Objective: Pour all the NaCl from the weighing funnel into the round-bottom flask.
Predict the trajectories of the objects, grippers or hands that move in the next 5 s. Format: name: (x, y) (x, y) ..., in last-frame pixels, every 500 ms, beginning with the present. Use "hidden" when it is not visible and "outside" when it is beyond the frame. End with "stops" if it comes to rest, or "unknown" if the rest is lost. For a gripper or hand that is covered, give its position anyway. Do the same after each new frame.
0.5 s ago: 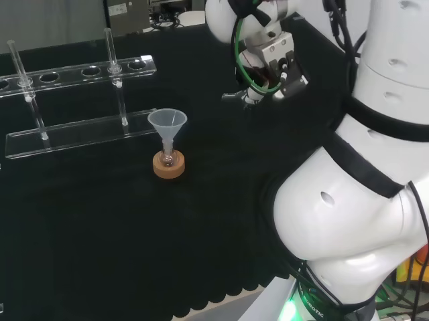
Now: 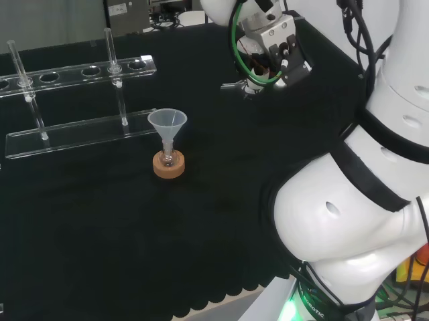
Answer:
clear glass weighing funnel: (244, 84) (230, 90) (216, 96) (203, 100) (194, 101) (195, 102) (192, 101) (190, 102) (187, 102) stops
robot's hand: (257, 94) (242, 93) (227, 99) (218, 105) (210, 106) (213, 104) (210, 102) (206, 102) (203, 100) (204, 98) (203, 97)

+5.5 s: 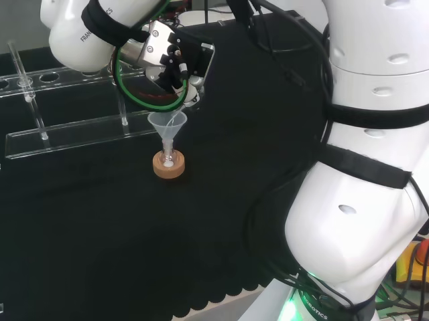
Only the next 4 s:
robot's hand: (202, 97) (198, 97) (196, 93) (197, 91) (198, 88) (194, 87) (193, 85) stops

